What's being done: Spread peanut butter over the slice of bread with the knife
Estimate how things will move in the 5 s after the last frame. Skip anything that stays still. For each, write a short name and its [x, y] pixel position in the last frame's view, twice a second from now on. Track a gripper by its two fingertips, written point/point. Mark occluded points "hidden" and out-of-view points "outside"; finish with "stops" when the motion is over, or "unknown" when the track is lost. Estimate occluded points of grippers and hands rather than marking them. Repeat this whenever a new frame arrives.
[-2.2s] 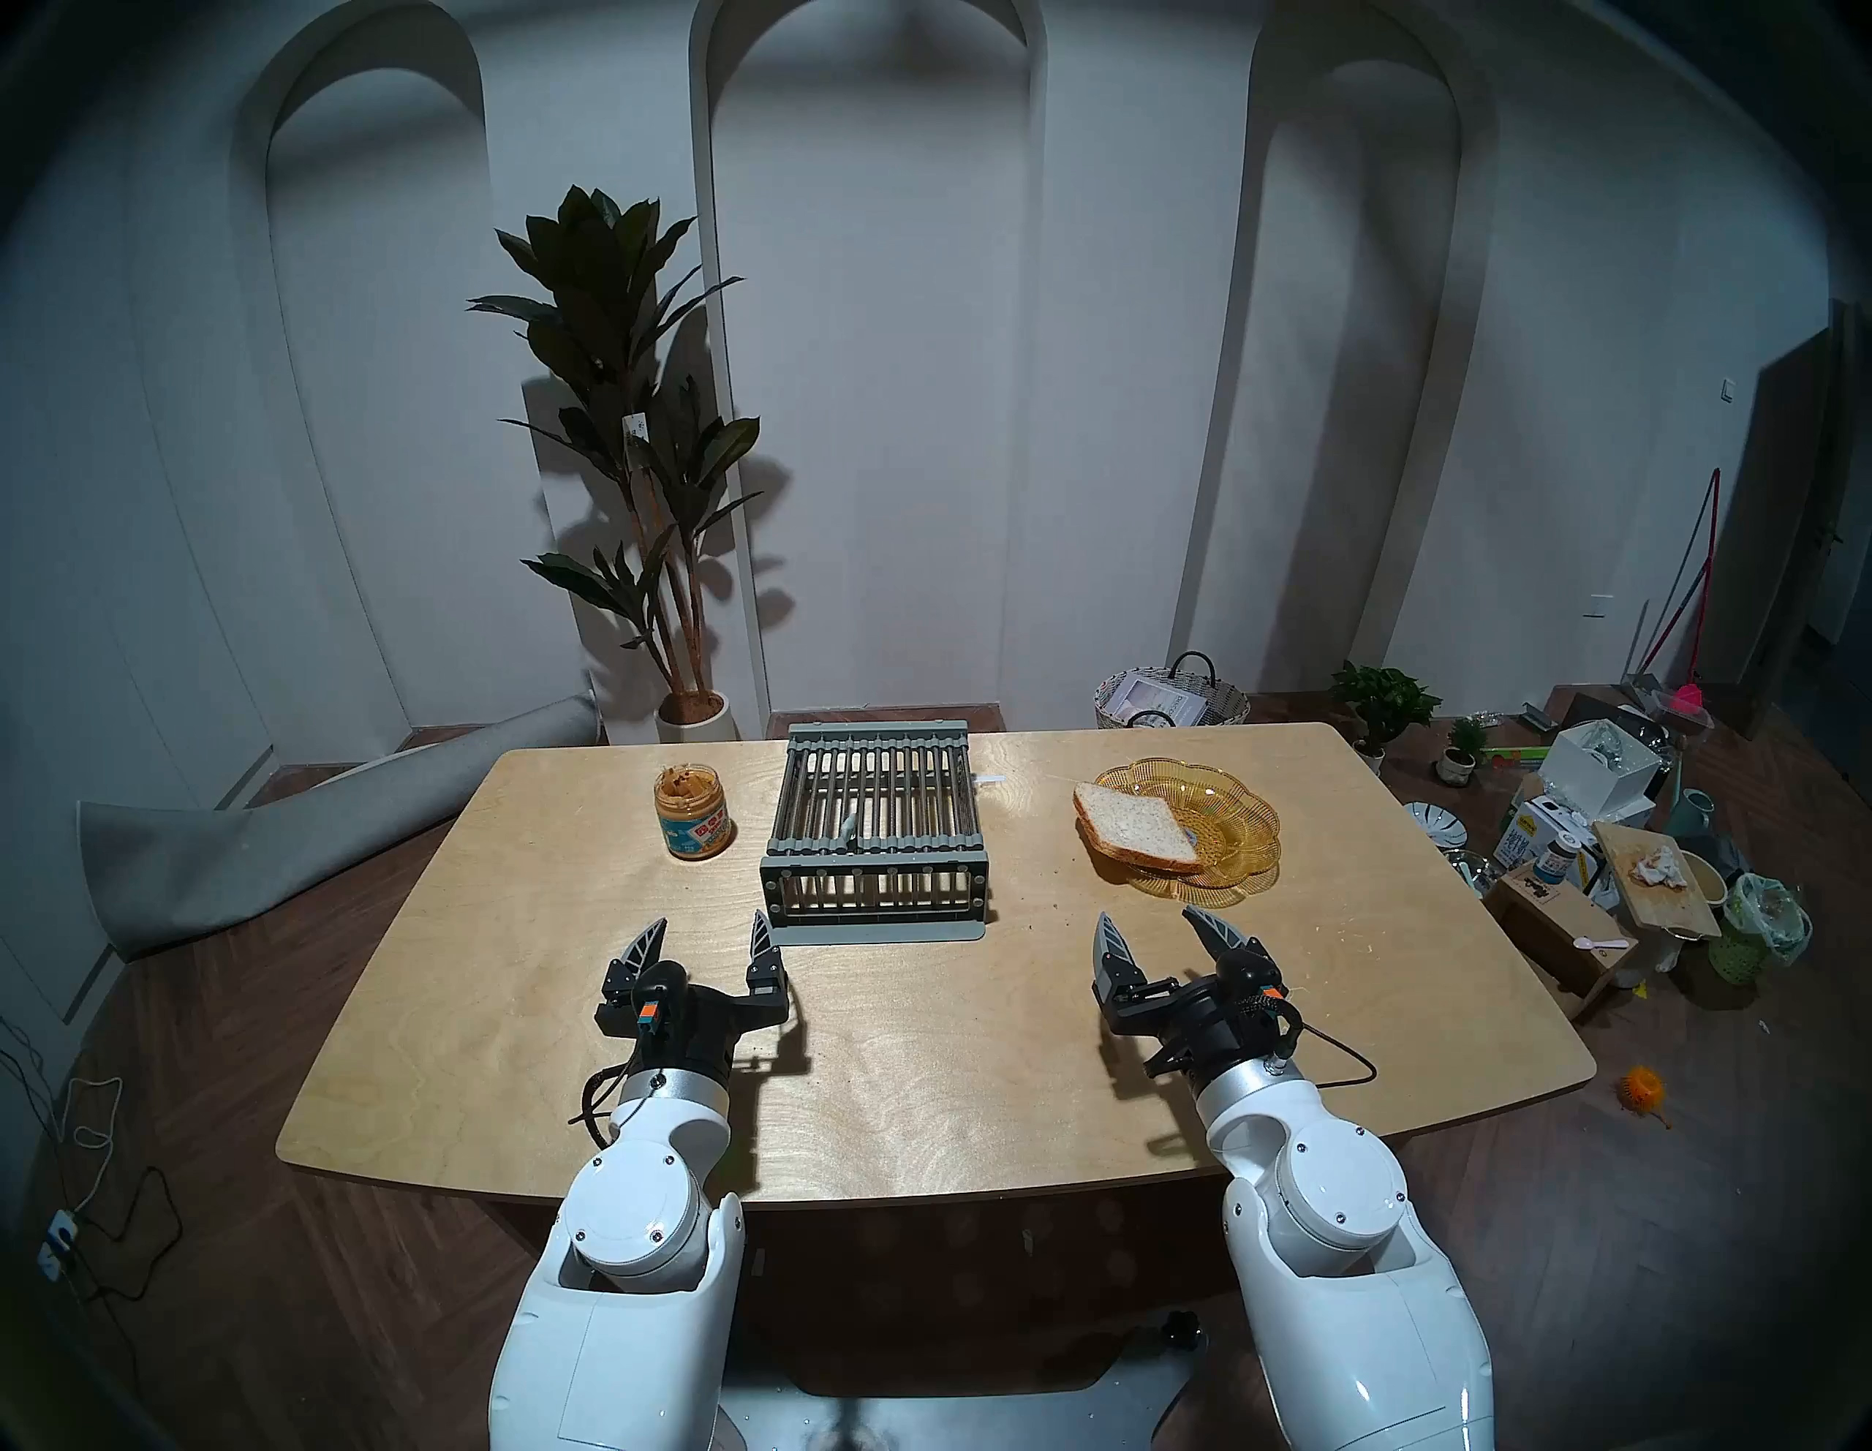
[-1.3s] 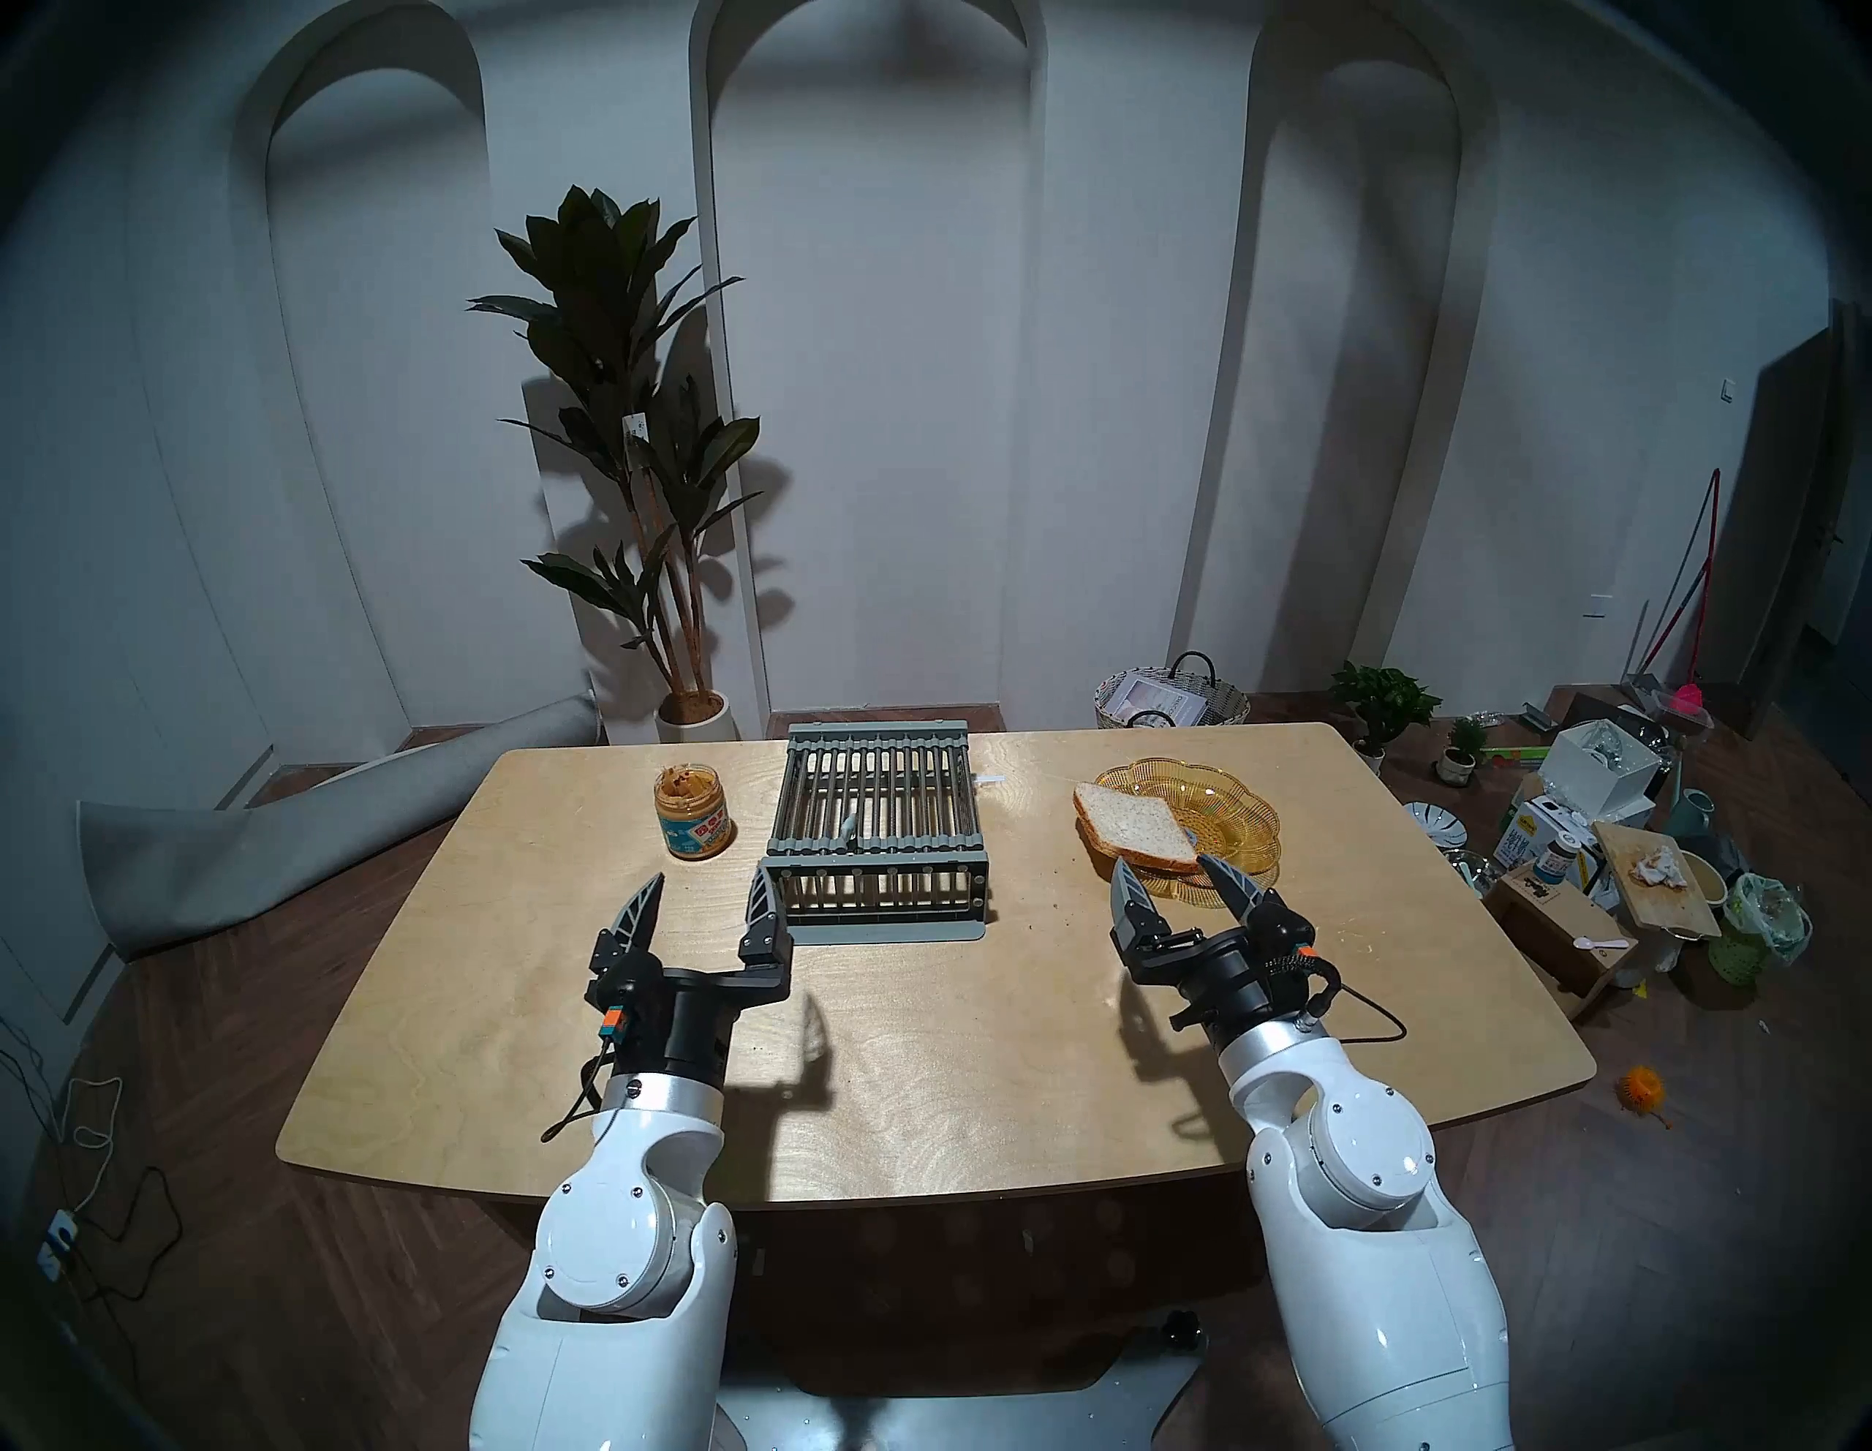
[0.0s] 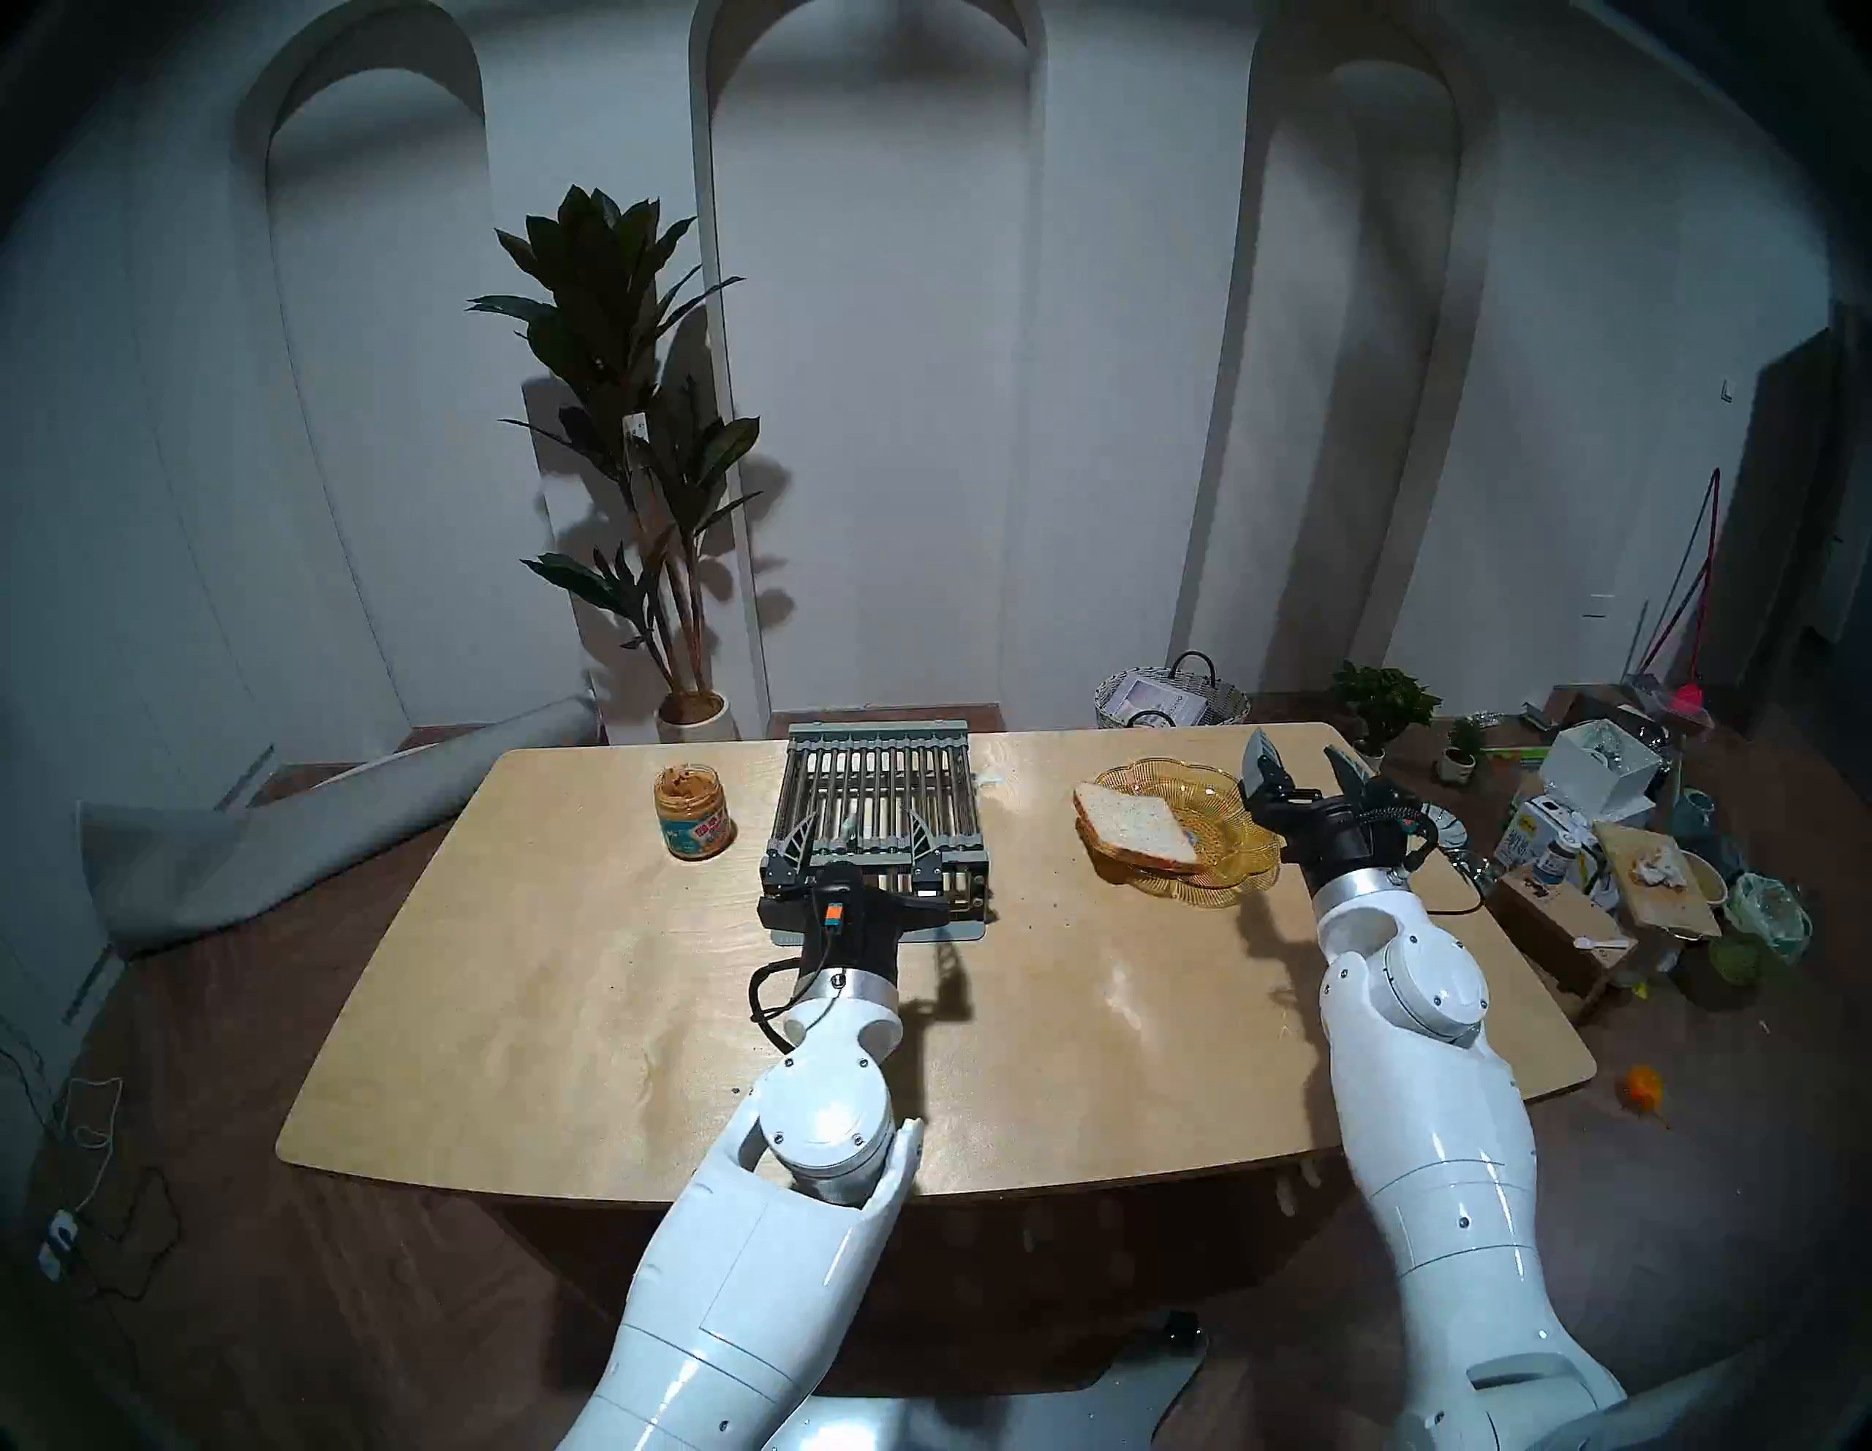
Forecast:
robot's left gripper: [816, 818]/[905, 816] [815, 817]/[902, 806] [802, 809]/[887, 788] [830, 807]/[915, 789] [815, 817]/[898, 802] [819, 810]/[900, 796] [823, 790]/[903, 778] [839, 794]/[919, 784] [835, 792]/[914, 780] [827, 789]/[903, 774] [840, 806]/[903, 797]
robot's right gripper: [1316, 737]/[1248, 722] [1337, 696]/[1269, 681] [1355, 673]/[1288, 660] [1356, 666]/[1289, 653] [1346, 661]/[1278, 648] [1348, 656]/[1277, 643] [1365, 653]/[1293, 639] [1377, 647]/[1304, 633] [1390, 645]/[1317, 630] [1404, 642]/[1332, 624] [1419, 638]/[1347, 619]

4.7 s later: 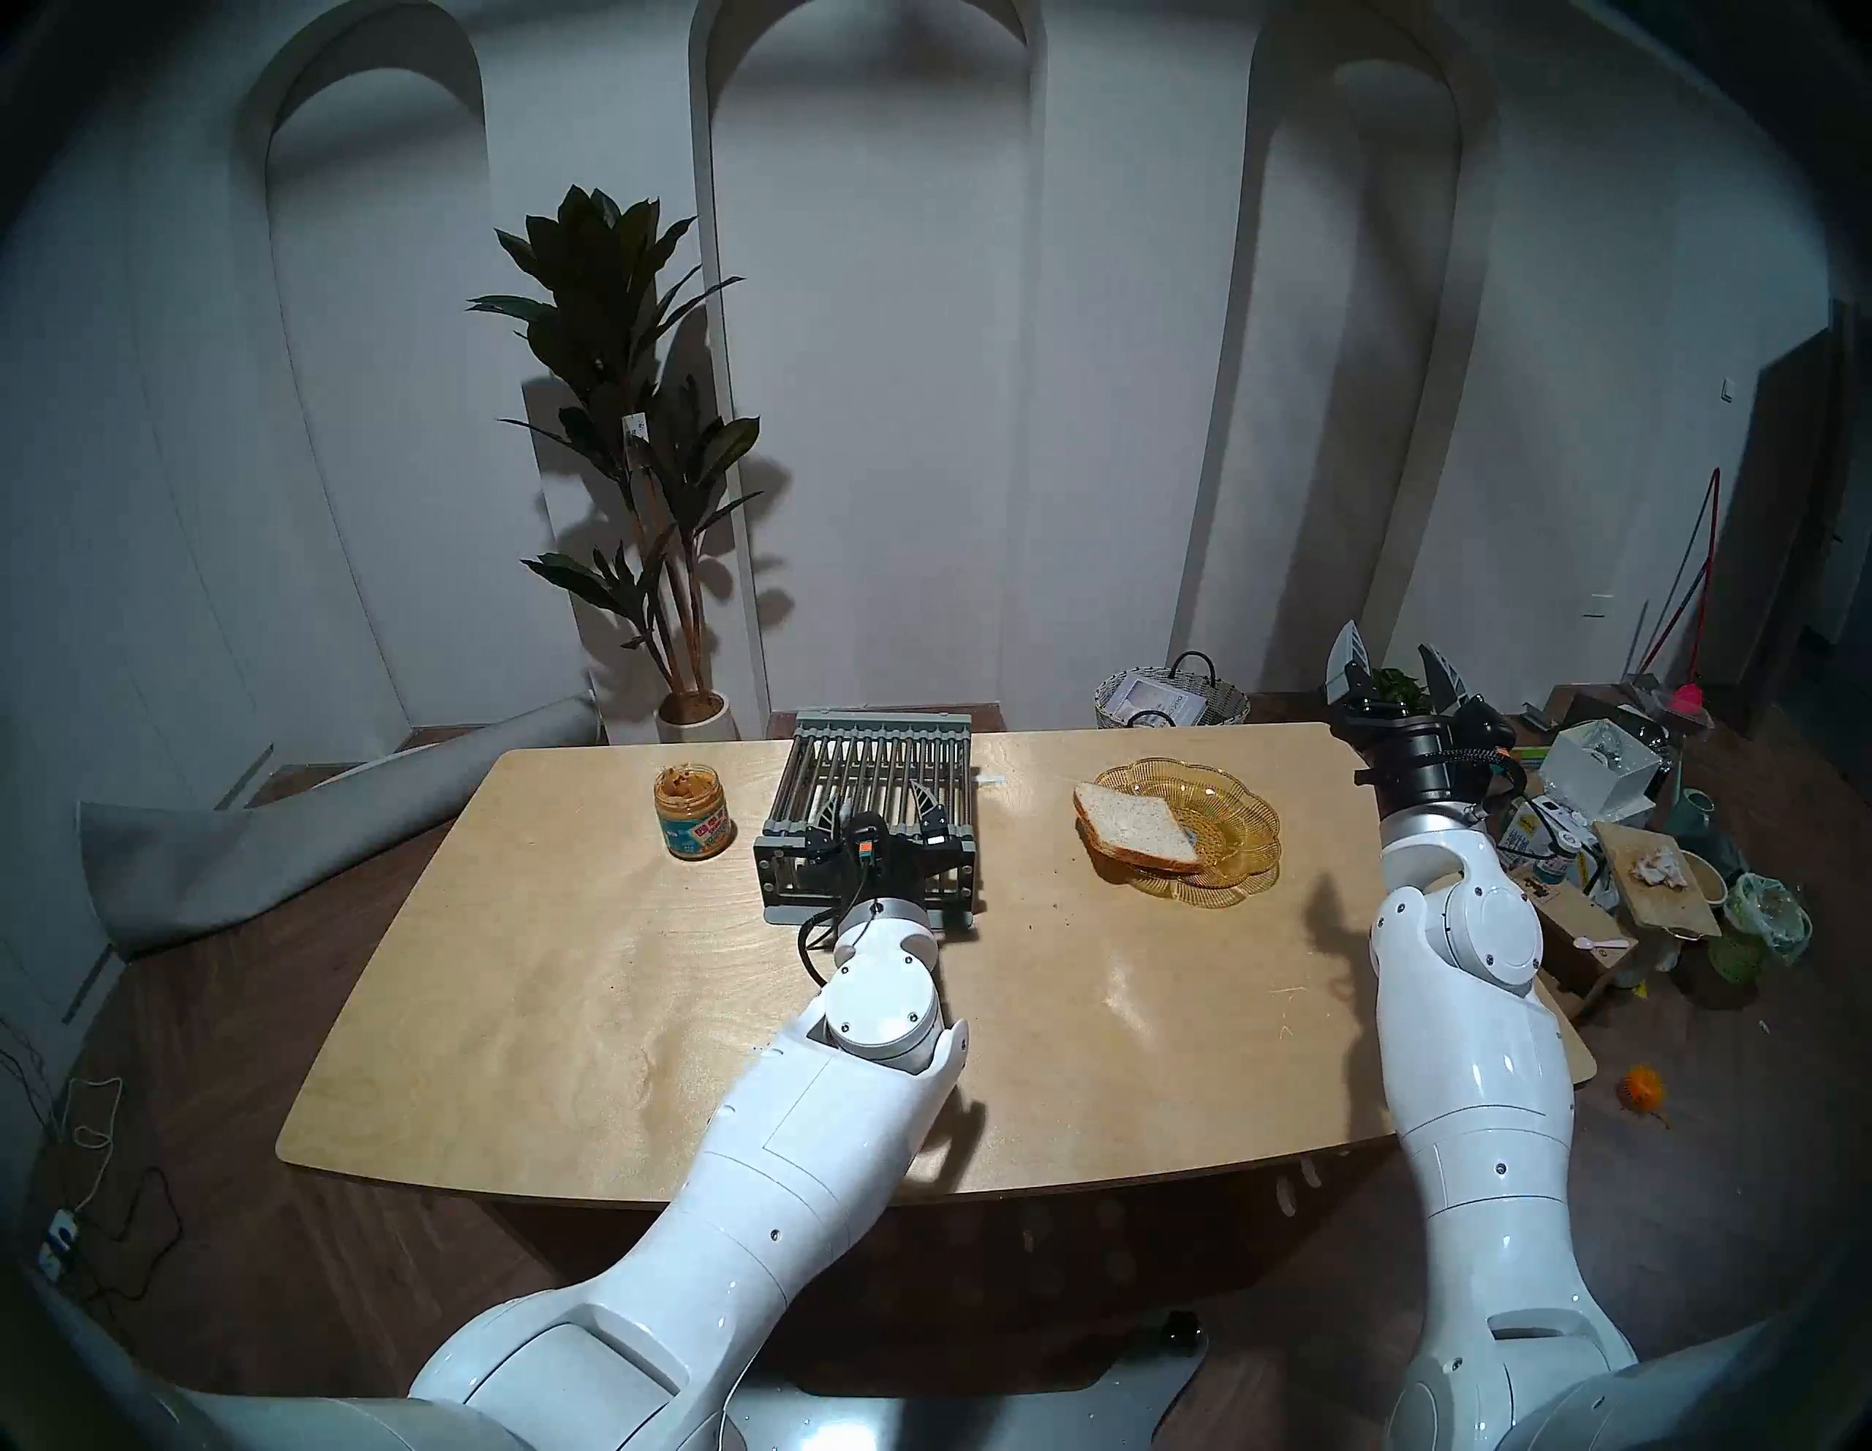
robot's left gripper: [837, 801]/[906, 790] [831, 806]/[895, 796] [831, 799]/[886, 791] [840, 803]/[884, 797] [843, 802]/[878, 797] [858, 801]/[861, 801] [849, 787]/[852, 787] [853, 726]/[856, 726] [804, 677]/[807, 676] [694, 691]/[697, 692] [678, 732]/[681, 733]
robot's right gripper: [1410, 637]/[1338, 618] [1423, 642]/[1352, 623] [1435, 644]/[1362, 623] [1450, 651]/[1379, 629] [1467, 651]/[1398, 628] [1479, 639]/[1410, 614] [1463, 637]/[1394, 611] [1449, 629]/[1378, 603] [1413, 628]/[1341, 605] [1332, 629]/[1260, 611] [1292, 640]/[1219, 621]

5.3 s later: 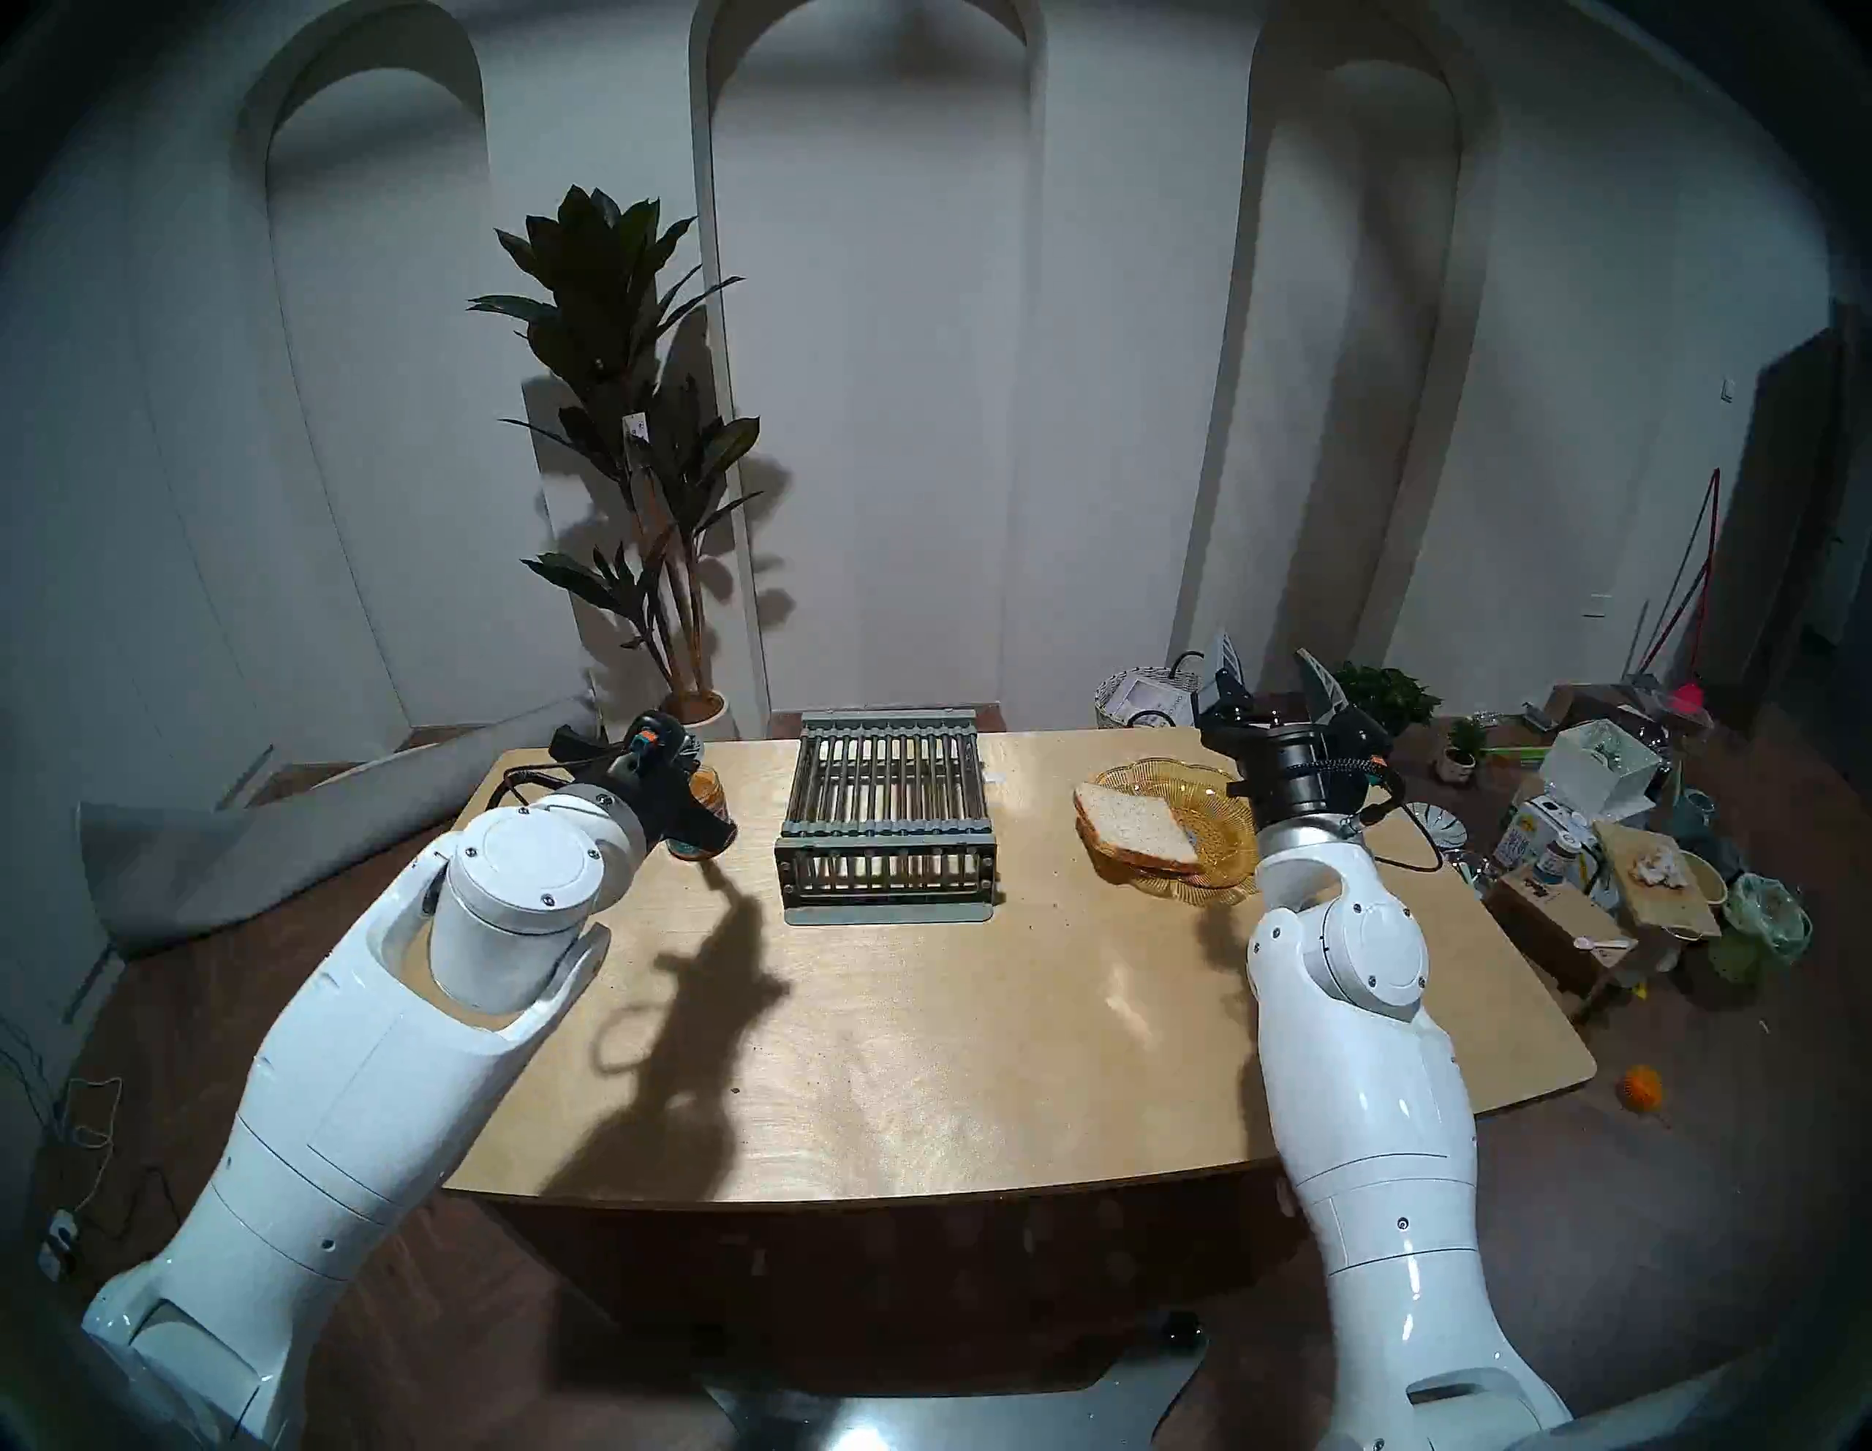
robot's left gripper: [686, 740]/[688, 742] [708, 733]/[710, 735] [711, 737]/[713, 739] [720, 739]/[722, 742] [709, 751]/[710, 753] [705, 766]/[707, 768] stops

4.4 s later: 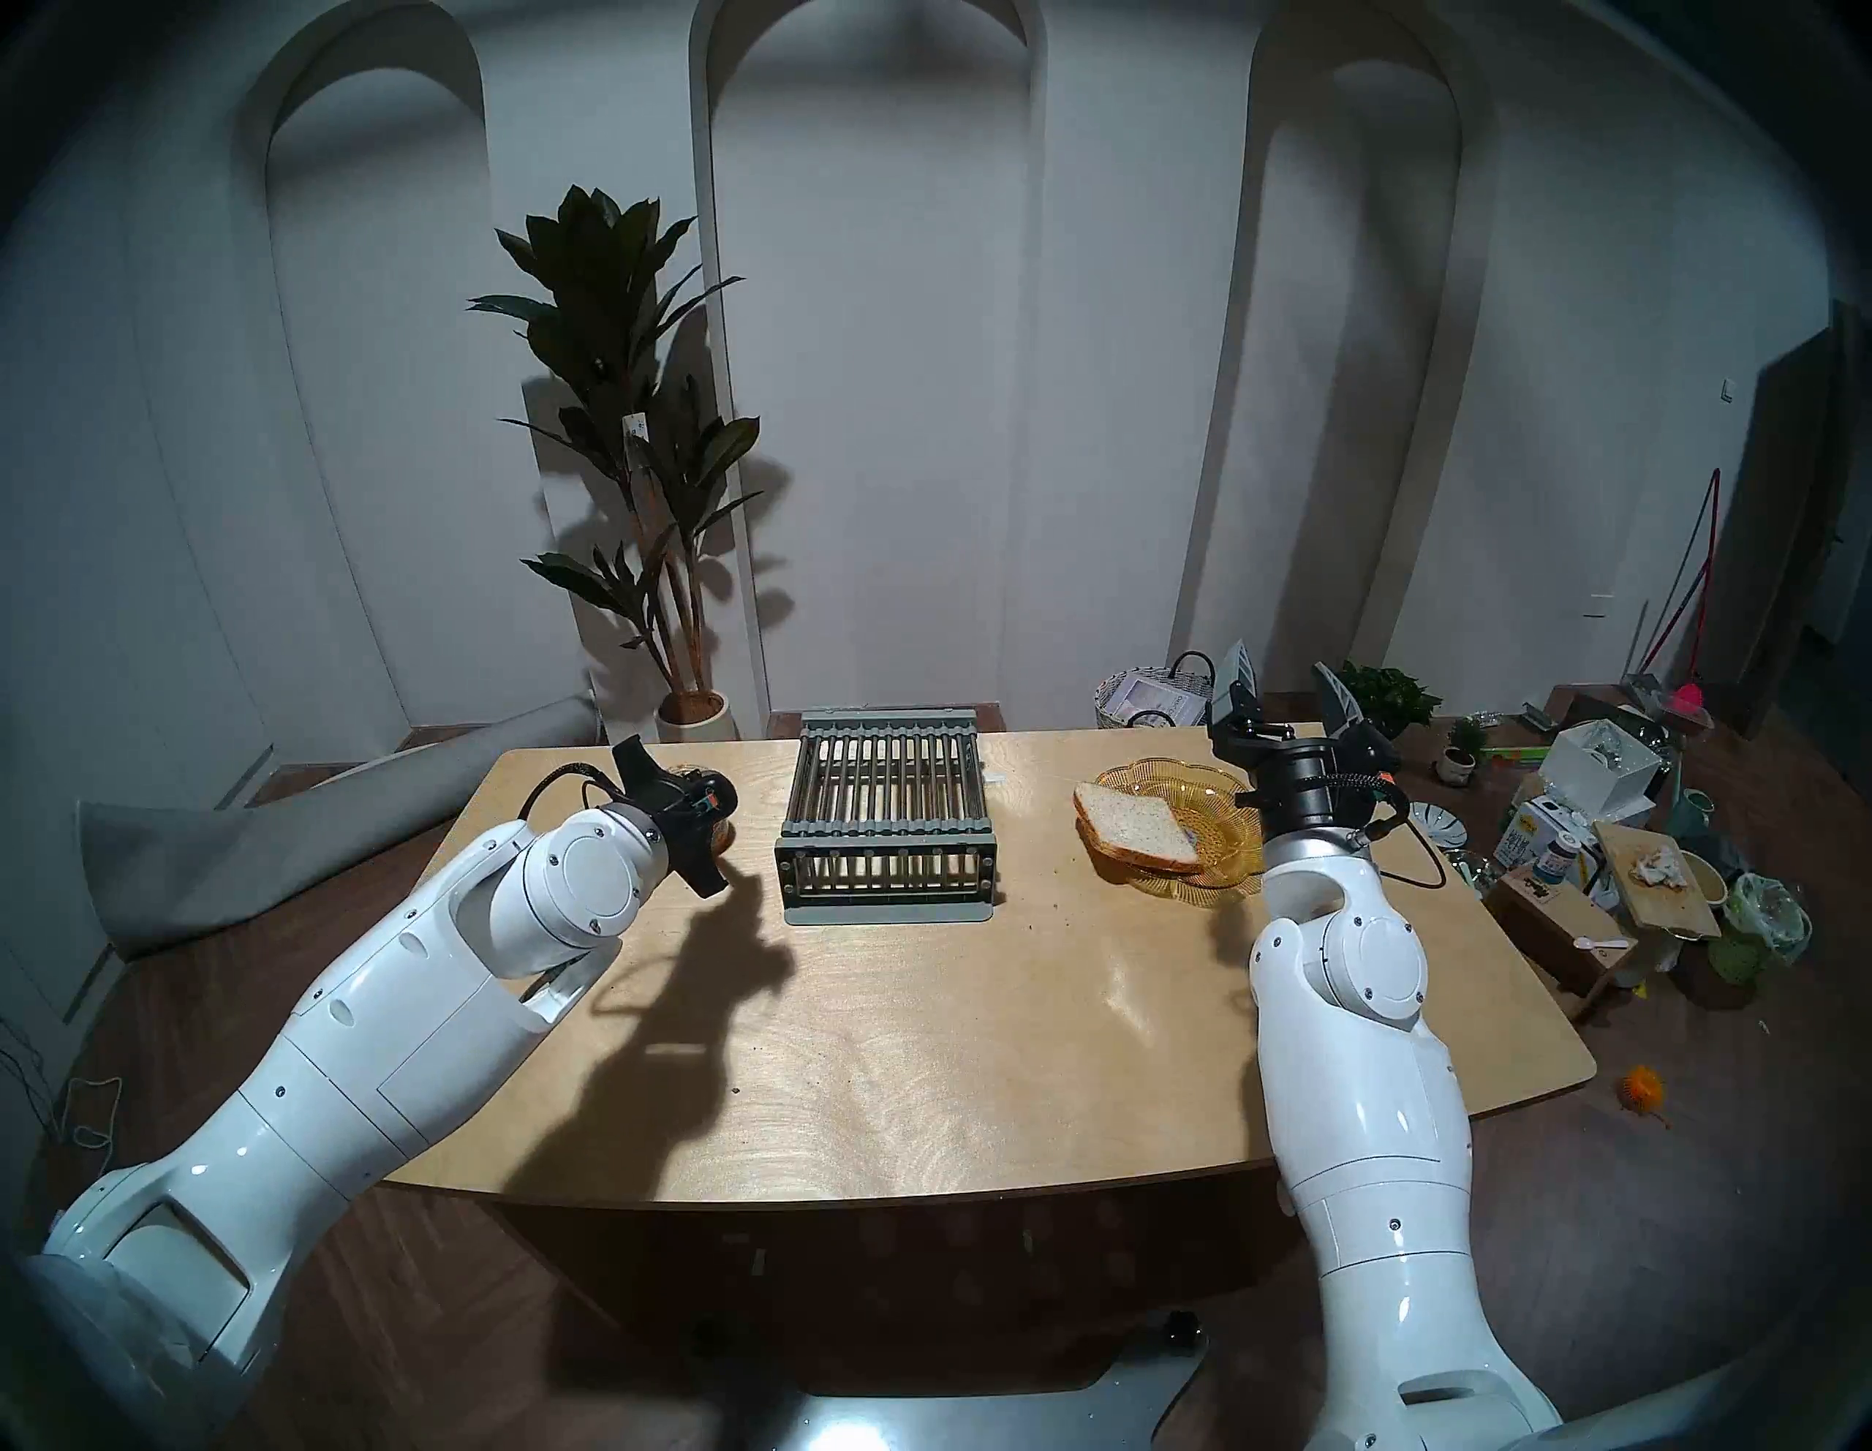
knife with pale green handle: hidden hidden hidden hidden hidden hidden hidden hidden hidden [862, 565] [946, 582]
robot's left gripper: [717, 784]/[718, 787] [716, 771]/[717, 773] [718, 763]/[719, 765] [715, 753]/[715, 756] [709, 744]/[710, 746] [723, 755]/[724, 758] [753, 757]/[754, 759] [735, 698]/[736, 701] [793, 563]/[796, 565] [866, 503]/[868, 505] [933, 530]/[936, 531]
robot's right gripper: [1301, 660]/[1227, 640] [1301, 662]/[1228, 642] [1305, 664]/[1232, 645] [1307, 664]/[1236, 644] [1309, 664]/[1238, 643] [1313, 662]/[1243, 641] [1324, 660]/[1253, 638] [1312, 658]/[1241, 637] [1306, 640]/[1231, 627] [1345, 635]/[1274, 626] [1380, 685]/[1320, 665]

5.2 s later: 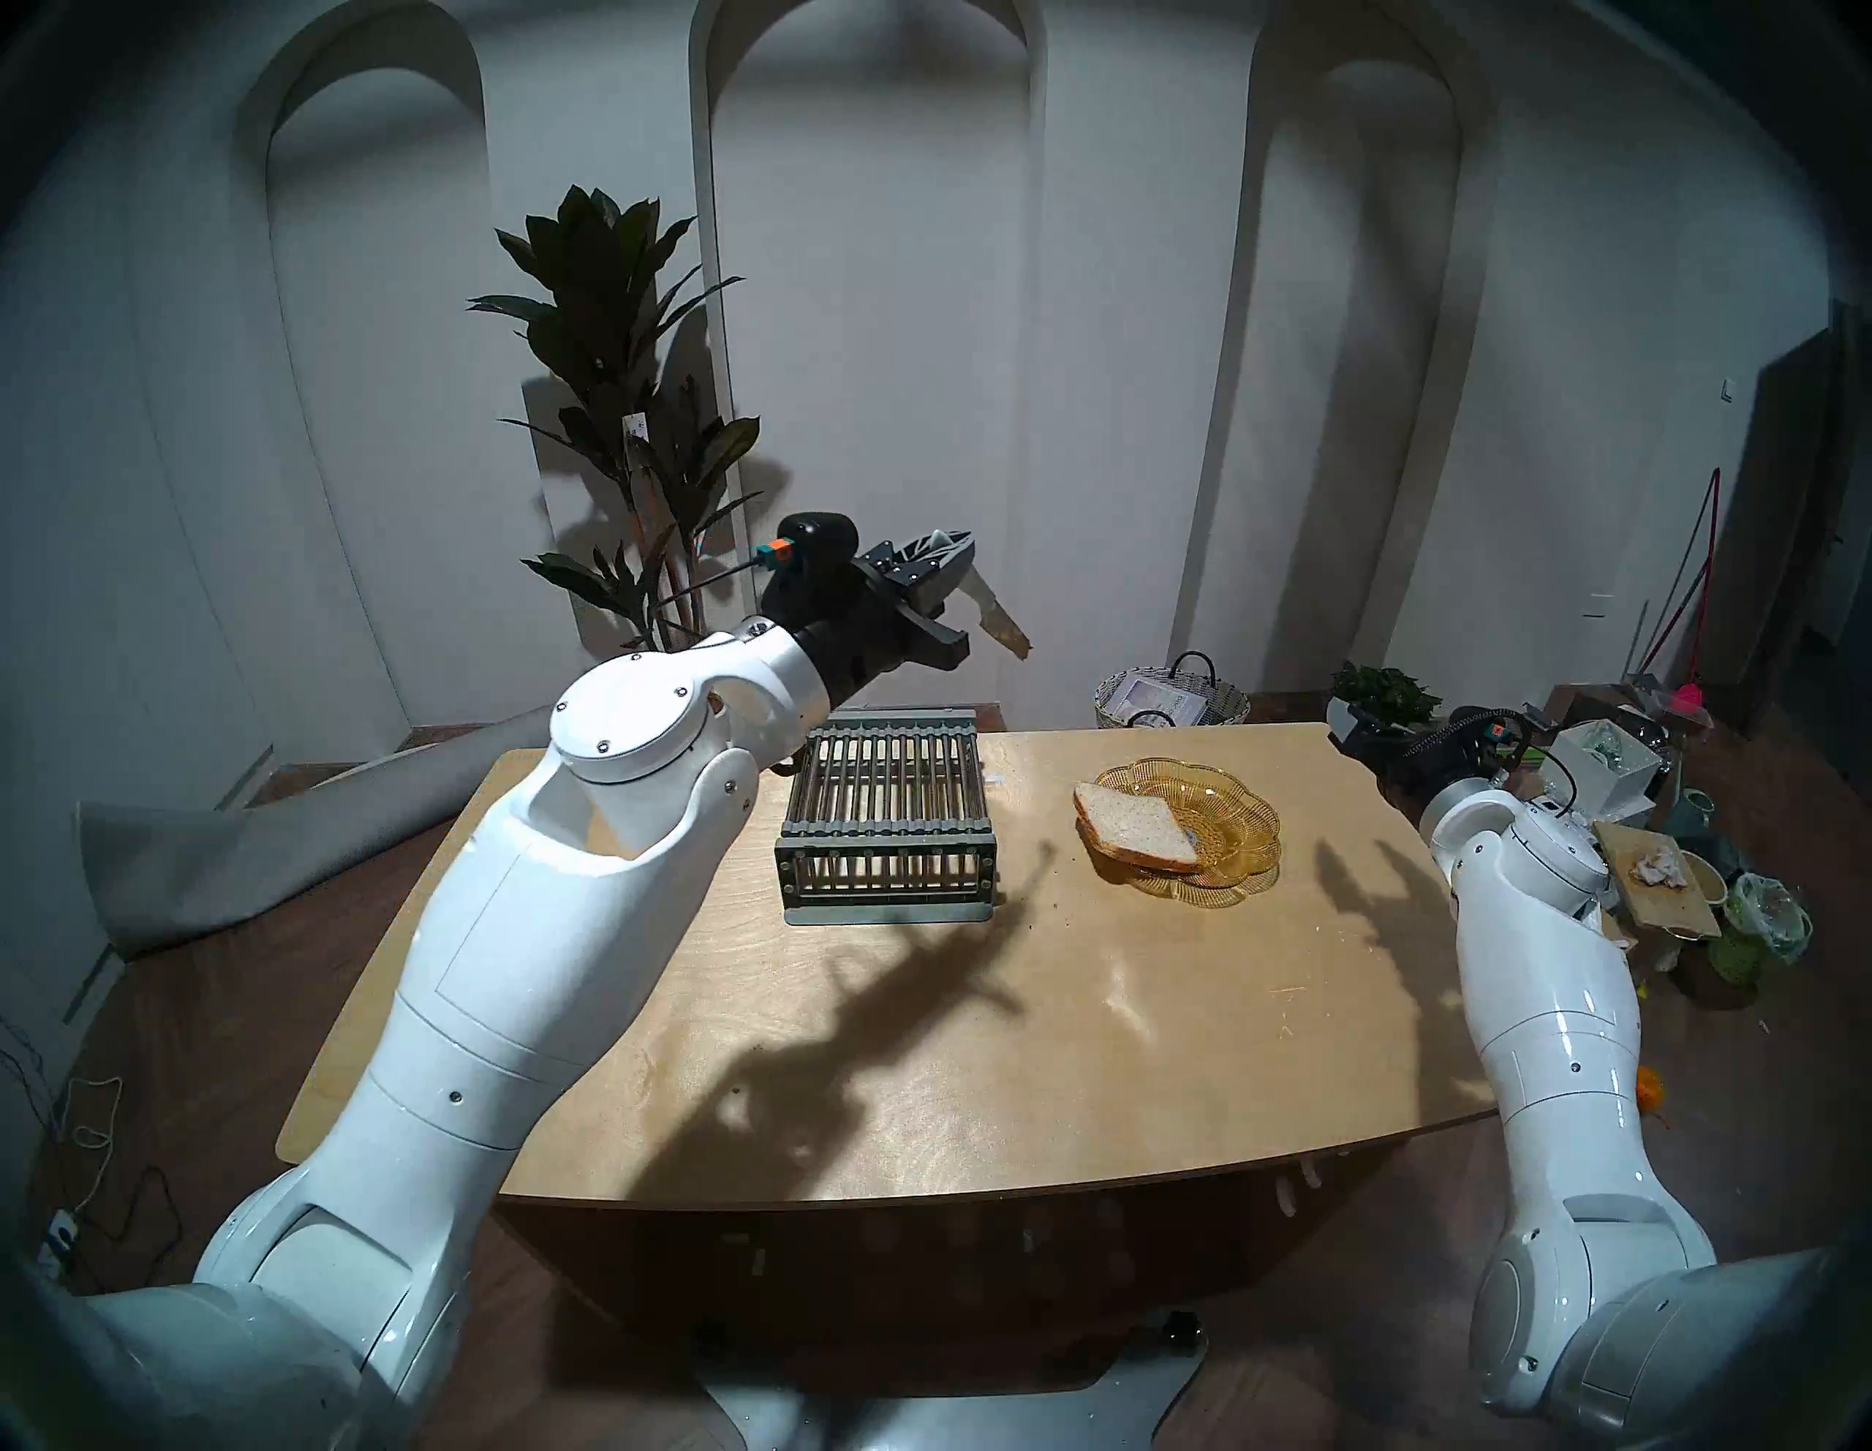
knife with pale green handle: [983, 594] [1044, 614] [1066, 623] [1088, 632] [1096, 634] [1101, 641] [1103, 654] [1098, 670] [1085, 688] [1079, 702] [1068, 723]
robot's left gripper: [964, 536]/[966, 537] [1019, 552]/[1021, 552] [1036, 563]/[1038, 563] [1049, 575]/[1051, 575] [1051, 579]/[1053, 578] [1046, 576]/[1047, 575] [1041, 599]/[1043, 597] [1032, 612]/[1034, 611] [1019, 633]/[1021, 632] [1020, 652]/[1021, 650] [1009, 675]/[1010, 674]
robot's right gripper: [1377, 722]/[1321, 699] [1342, 788]/[1298, 763] [1325, 811]/[1289, 787] [1312, 831]/[1278, 805] [1309, 835]/[1276, 807] [1289, 836]/[1257, 806] [1271, 840]/[1240, 808] [1248, 837]/[1219, 804] [1247, 844]/[1219, 813] [1243, 852]/[1225, 833] [1233, 847]/[1228, 842]

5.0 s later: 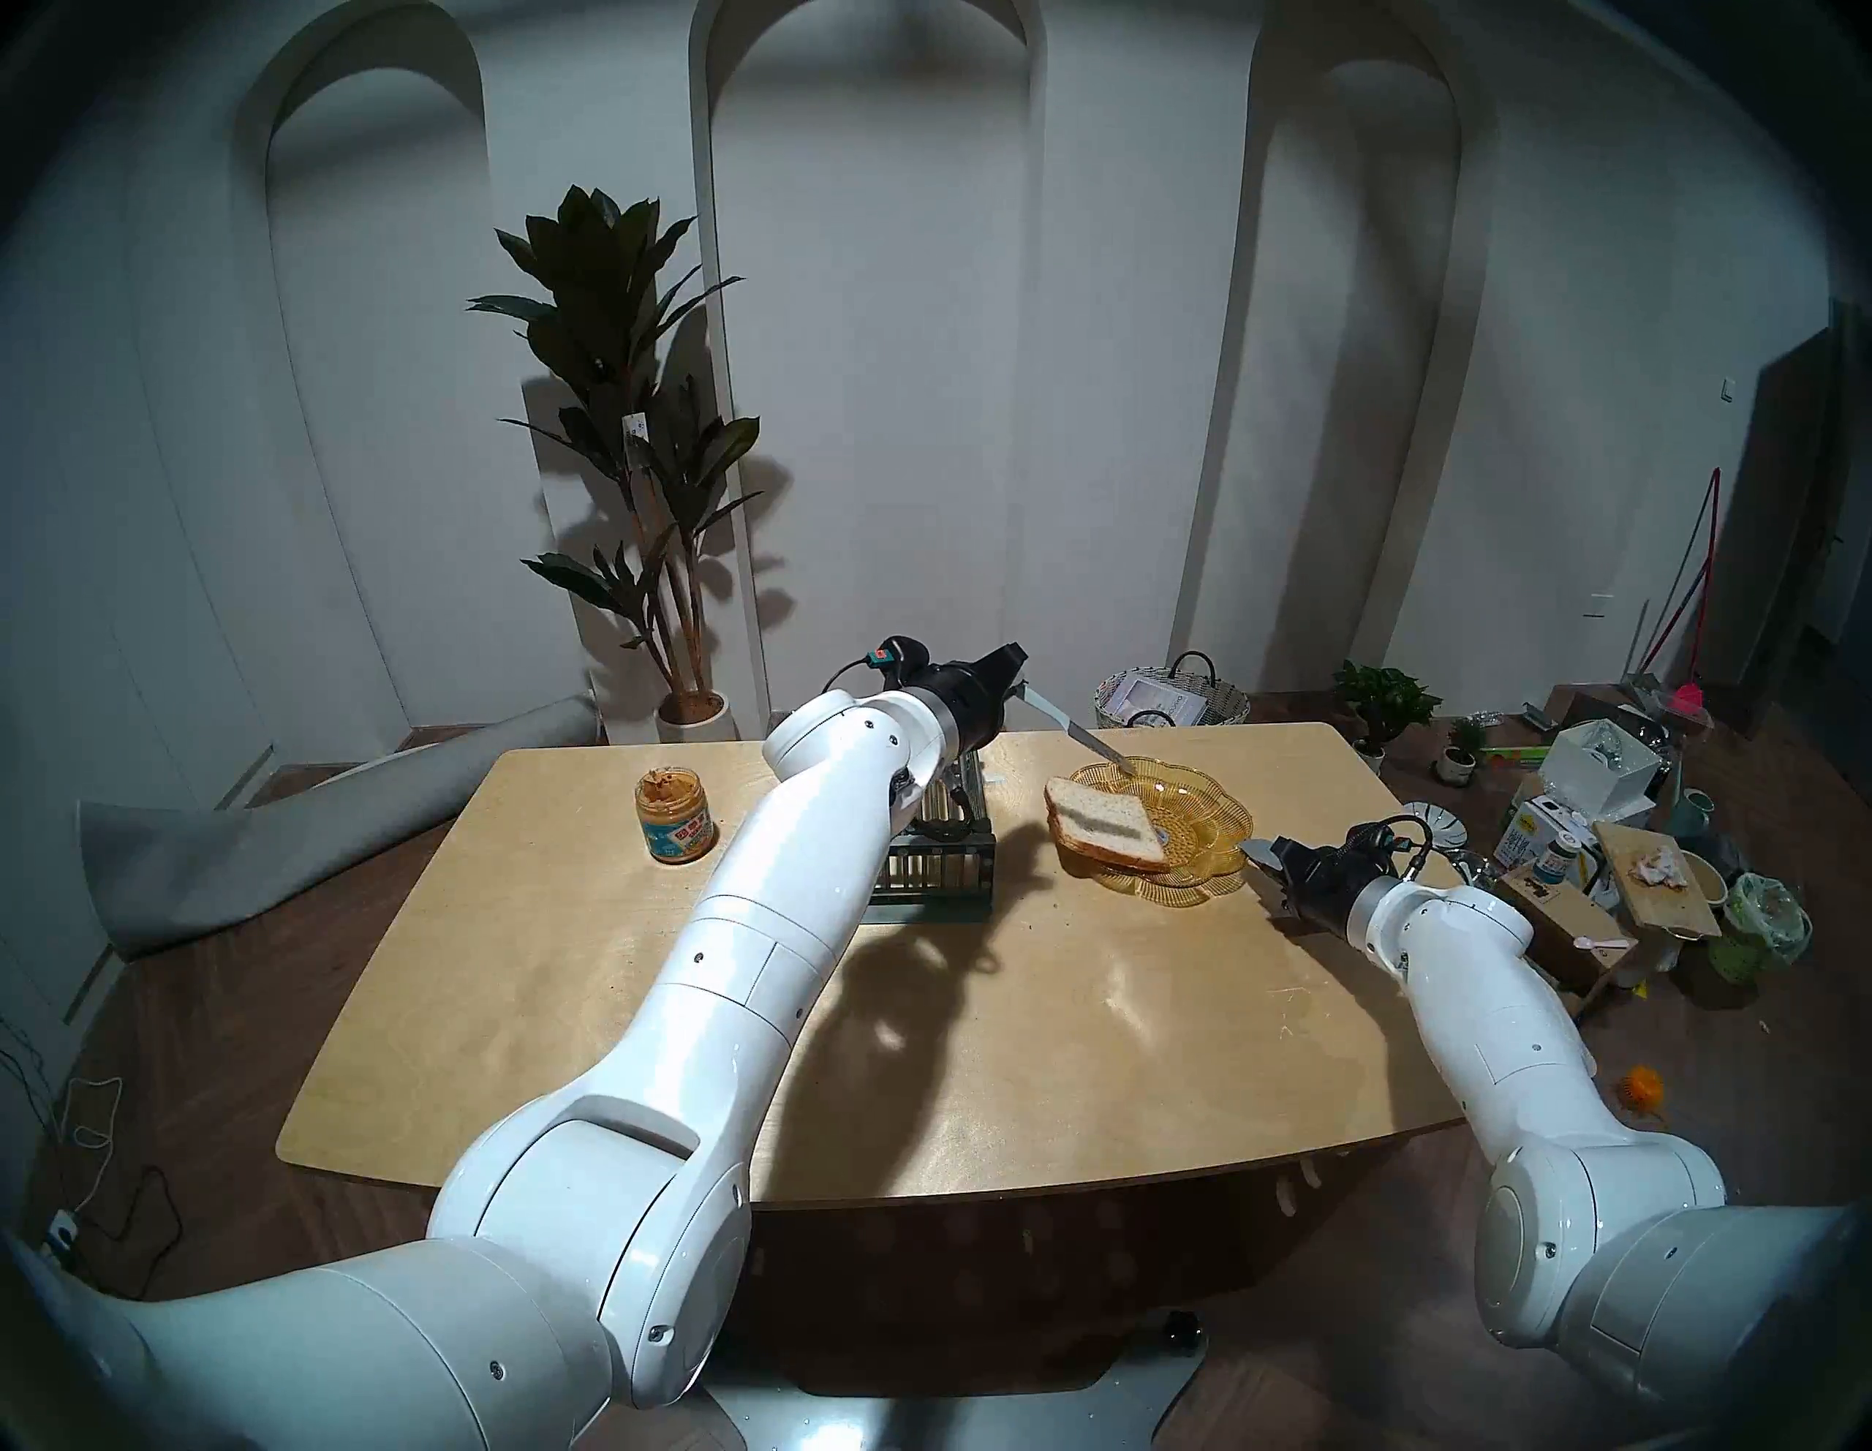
knife with pale green handle: [1068, 723] [1033, 758] [1027, 758] [1042, 768] [1048, 779] [1062, 799] [1065, 819] stops
robot's left gripper: [1009, 675]/[1010, 674] [968, 704]/[970, 703] [956, 713]/[957, 711] [971, 737]/[973, 735] [974, 755]/[975, 753] [1001, 762]/[1002, 759] [1001, 778]/[1002, 776] [998, 780]/[1000, 778] [1011, 781]/[1013, 780] [1008, 782]/[1010, 781] [991, 791]/[993, 789]

